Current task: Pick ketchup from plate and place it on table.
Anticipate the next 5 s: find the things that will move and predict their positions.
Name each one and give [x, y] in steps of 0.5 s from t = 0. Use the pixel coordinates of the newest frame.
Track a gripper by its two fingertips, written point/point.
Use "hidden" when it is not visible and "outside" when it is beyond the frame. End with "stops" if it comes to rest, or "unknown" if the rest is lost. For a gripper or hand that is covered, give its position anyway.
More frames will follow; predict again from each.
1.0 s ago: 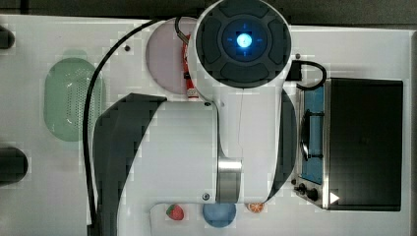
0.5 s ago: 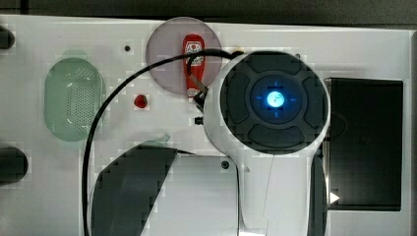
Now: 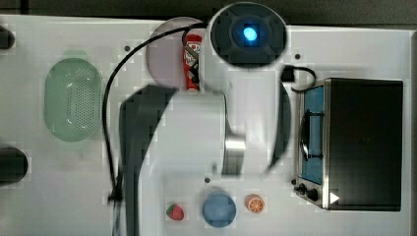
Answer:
gripper: [235, 112]/[204, 85] [218, 107]/[189, 95] [215, 91]/[187, 84] [216, 71]/[189, 65] [208, 70]/[183, 65] [207, 66]/[185, 63] [207, 61]/[188, 58] [213, 70]/[192, 67] [233, 60]/[206, 52] [261, 108]/[235, 97] [244, 142]/[223, 134]

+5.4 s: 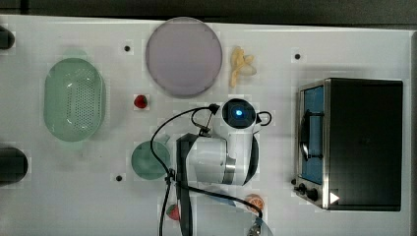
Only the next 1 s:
gripper: [231, 149]/[210, 142] [238, 136]/[212, 127] [246, 117]/[215, 97]

